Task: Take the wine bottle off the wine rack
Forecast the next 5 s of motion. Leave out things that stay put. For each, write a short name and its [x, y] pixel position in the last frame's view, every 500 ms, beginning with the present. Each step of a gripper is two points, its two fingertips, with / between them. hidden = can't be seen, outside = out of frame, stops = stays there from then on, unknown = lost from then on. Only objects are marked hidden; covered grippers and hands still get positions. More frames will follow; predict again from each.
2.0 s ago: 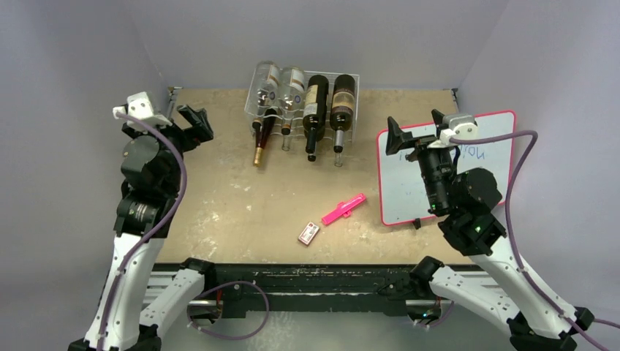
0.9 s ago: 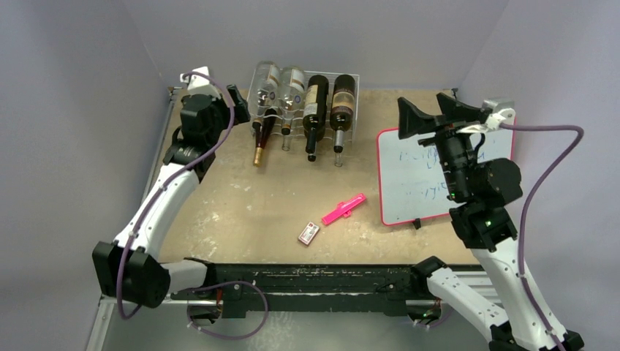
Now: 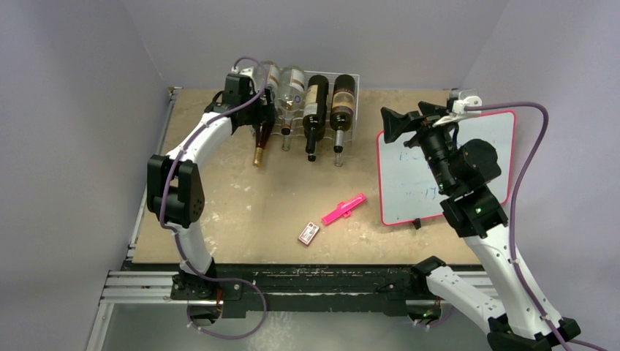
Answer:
clear square glass bottle: [264, 90] [264, 90] [264, 90] [263, 90] [262, 92] [261, 93] [260, 93] [259, 93] [259, 90] [257, 98] [253, 137]
robot's left gripper: [254, 119]/[277, 116] [258, 121]/[274, 118] [258, 121]/[270, 116] [262, 118]/[269, 115] [262, 117]/[268, 113] [262, 114]/[267, 109] [261, 114]/[265, 108] [259, 116]/[261, 110] [256, 110]/[257, 104] [249, 118]/[251, 112] [246, 158]/[248, 151]
robot's right gripper: [384, 106]/[420, 101] [383, 111]/[418, 104] [379, 111]/[414, 104] [382, 112]/[416, 105] [385, 113]/[420, 106] [384, 116]/[418, 109] [382, 118]/[416, 111] [358, 125]/[388, 115] [357, 126]/[386, 115] [334, 128]/[361, 114] [276, 155]/[298, 136]

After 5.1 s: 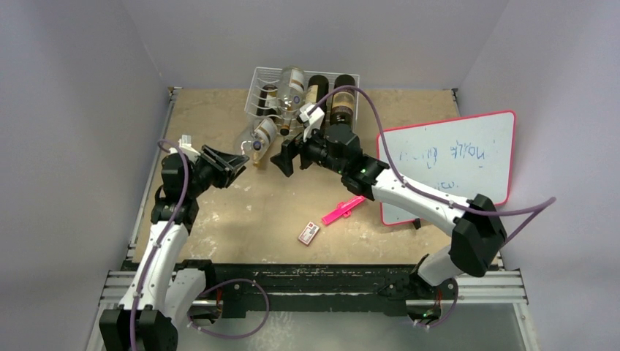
clear square glass bottle: [252, 144] [237, 176] [215, 191] [212, 194] [216, 184] stops
robot's left gripper: [244, 163]/[247, 157] [234, 197]/[238, 189] [216, 206]/[220, 196] [210, 192]/[212, 181] [217, 184]/[218, 172] [202, 167]/[203, 140] [178, 148]/[186, 120] [228, 103]/[251, 91] [266, 112]/[291, 114] [278, 118]/[300, 122] [281, 126]/[298, 129]
robot's right gripper: [272, 157]/[294, 139] [253, 153]/[272, 140] [256, 155]/[276, 141] [265, 153]/[287, 139] [271, 154]/[293, 139] [276, 156]/[299, 140] [293, 148]/[319, 130] [311, 148]/[339, 133] [325, 145]/[355, 132] stops

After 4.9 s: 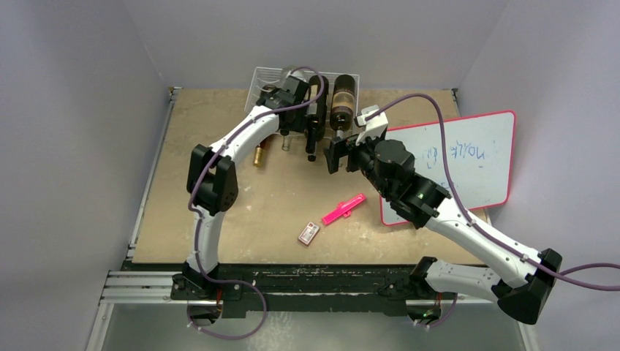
clear round glass bottle: [290, 95] [291, 93] [290, 95] [290, 97] [282, 95] [269, 98] [257, 136] [247, 182] [248, 193] stops
robot's left gripper: [281, 126]/[298, 129] [282, 127]/[296, 128] [287, 126]/[295, 125] [291, 129]/[299, 126] [286, 121]/[292, 116] [280, 126]/[286, 121] [264, 182]/[270, 176] [257, 219]/[263, 212] [258, 228]/[264, 220] [259, 224]/[265, 216] [263, 218]/[268, 208]
robot's right gripper: [324, 147]/[355, 135] [322, 148]/[353, 136] [322, 148]/[353, 136] [326, 145]/[358, 134] [329, 146]/[360, 135] [320, 148]/[350, 136] [305, 149]/[333, 134] [299, 152]/[326, 136] [299, 155]/[325, 139] [281, 214]/[291, 184] [259, 215]/[265, 183]

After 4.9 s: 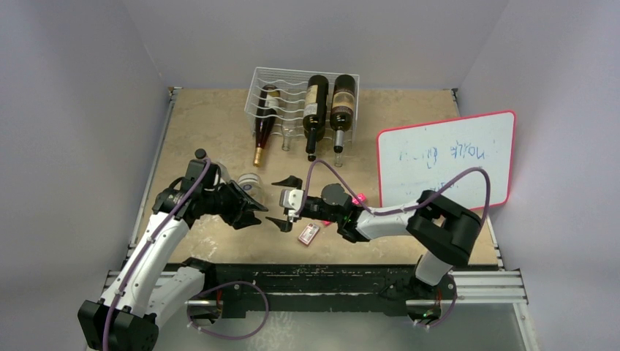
clear round glass bottle: [249, 192] [247, 191] [248, 189] [248, 184] [245, 185] [245, 188] [246, 189] [241, 186] [243, 189] [250, 186] [249, 177]
robot's left gripper: [261, 219]/[267, 209] [263, 215]/[267, 205] [261, 216]/[265, 206] [264, 207]/[268, 197] [263, 208]/[267, 198] [260, 207]/[264, 197] [263, 211]/[267, 201] [261, 207]/[264, 197] [261, 207]/[268, 184] [240, 201]/[254, 180] [212, 177]/[234, 171]
robot's right gripper: [265, 217]/[270, 185] [253, 211]/[259, 180] [251, 212]/[257, 181] [266, 209]/[274, 180] [252, 217]/[259, 193] [245, 212]/[255, 189] [246, 220]/[253, 201] [244, 206]/[250, 196] [251, 203]/[256, 195] [259, 202]/[265, 195] [258, 181]/[264, 175]

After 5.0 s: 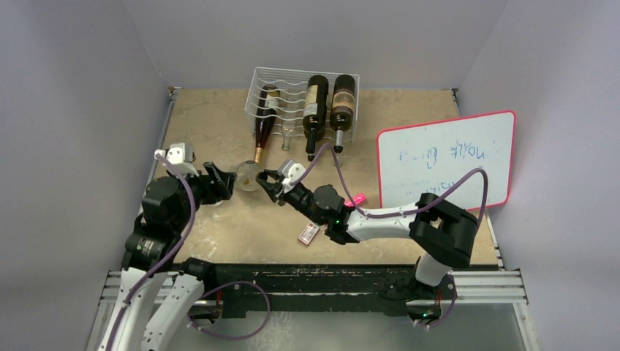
clear round glass bottle: [249, 176] [248, 175] [248, 175] [248, 175] [237, 174] [230, 148] [205, 144] stops
robot's left gripper: [213, 175]/[235, 173] [231, 163]/[252, 178] [245, 157]/[264, 174] [249, 157]/[257, 163] [232, 148]/[242, 151] [221, 129]/[231, 129] [189, 125]/[199, 123] [176, 115]/[199, 107] [160, 101]/[193, 88] [186, 90]/[221, 87] [189, 90]/[224, 88]
robot's right gripper: [258, 177]/[263, 170] [256, 168]/[261, 162] [253, 167]/[259, 160] [244, 160]/[259, 145] [265, 132]/[290, 118] [295, 141]/[321, 128] [303, 152]/[328, 138] [297, 157]/[321, 142] [291, 147]/[316, 138] [300, 139]/[321, 141] [306, 134]/[317, 136]

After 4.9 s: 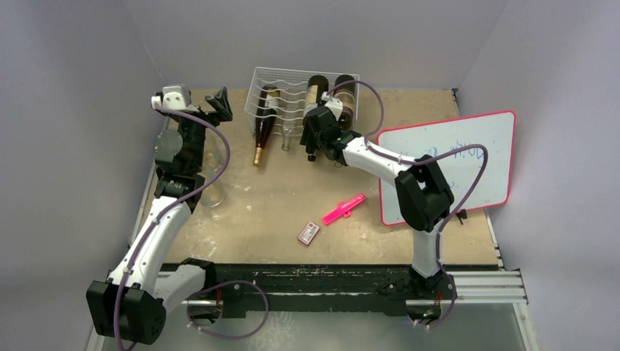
dark wine bottle with cream label: [315, 109] [316, 111] [317, 106] [320, 108] [322, 137] [316, 168] [311, 186] [308, 194] [300, 203] [268, 166] [227, 91]
robot's left gripper: [189, 90]/[224, 87] [192, 88]/[227, 86] [210, 87]/[244, 90] [248, 97]/[278, 115] [298, 139]/[313, 173] [299, 160]/[310, 193] [316, 179]/[314, 210] [324, 183]/[321, 206] [303, 189]/[311, 213] [258, 159]/[282, 168] [205, 75]/[231, 71]
robot's right gripper: [305, 137]/[319, 139] [307, 134]/[316, 136] [310, 133]/[318, 135] [321, 136]/[329, 135] [331, 172]/[339, 171] [330, 192]/[337, 190] [329, 211]/[335, 208] [331, 214]/[337, 211] [333, 164]/[360, 153] [350, 129]/[383, 122] [327, 135]/[356, 126]

